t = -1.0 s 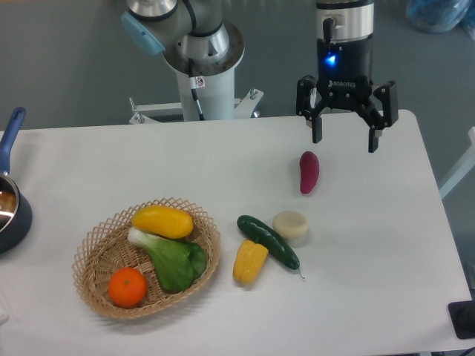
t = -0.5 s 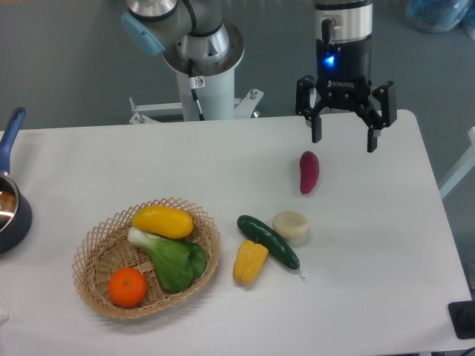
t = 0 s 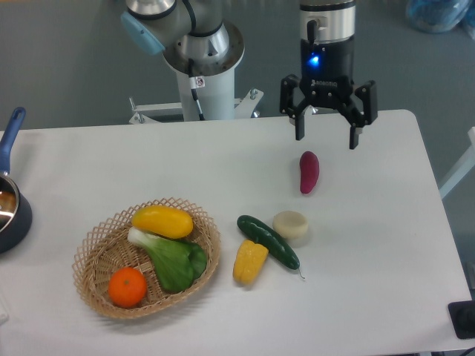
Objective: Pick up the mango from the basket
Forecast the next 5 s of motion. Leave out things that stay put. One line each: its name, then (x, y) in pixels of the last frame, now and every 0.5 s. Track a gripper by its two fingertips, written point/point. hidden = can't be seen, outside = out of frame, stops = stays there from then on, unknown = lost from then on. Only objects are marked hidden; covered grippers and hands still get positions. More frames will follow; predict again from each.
gripper: (357, 139)/(307, 134) (316, 155)/(266, 149) (246, 190)/(205, 176) (214, 209)/(183, 185) (199, 221)/(174, 193) (195, 226)/(171, 198) (191, 233)/(168, 204) (191, 233)/(168, 205) (190, 236)/(169, 209) (188, 233)/(174, 214) (186, 231)/(176, 219)

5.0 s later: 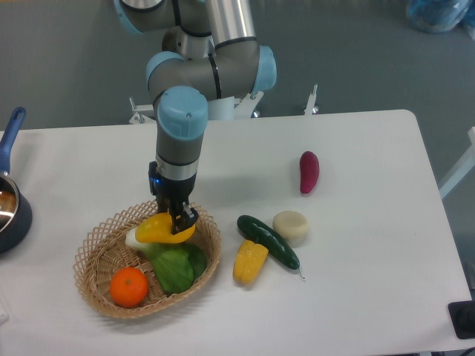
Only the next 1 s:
yellow mango: (165, 229) (191, 214) (258, 198)
gripper: (186, 231)/(176, 219) (215, 208)/(201, 198) (288, 186)/(264, 181)

